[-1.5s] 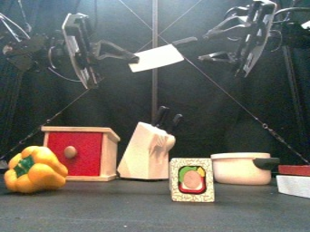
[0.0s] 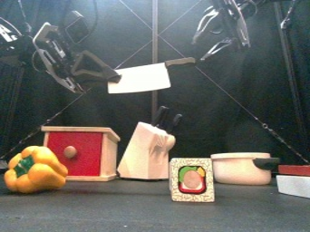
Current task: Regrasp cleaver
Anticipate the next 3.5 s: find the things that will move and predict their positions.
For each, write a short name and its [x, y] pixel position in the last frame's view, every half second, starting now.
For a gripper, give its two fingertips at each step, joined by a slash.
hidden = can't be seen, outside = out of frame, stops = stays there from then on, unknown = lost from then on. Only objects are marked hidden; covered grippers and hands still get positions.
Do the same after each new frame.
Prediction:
cleaver with dark handle: [143, 77] [143, 77] [143, 82] [144, 84] [145, 84] [147, 88] [150, 95] [159, 97]
robot's left gripper: [118, 75]/[117, 74] [118, 75]/[118, 74] [118, 79]/[117, 79] [118, 81]/[118, 81] [119, 81]/[118, 80] [122, 83]/[121, 82] [123, 89]/[123, 88] [132, 89]/[131, 88]
robot's right gripper: [195, 34]/[206, 55] [193, 28]/[195, 52] [196, 30]/[194, 57] [193, 45]/[190, 71] [183, 60]/[183, 83] [185, 69]/[185, 82] [186, 74]/[186, 81] [200, 81]/[198, 87]

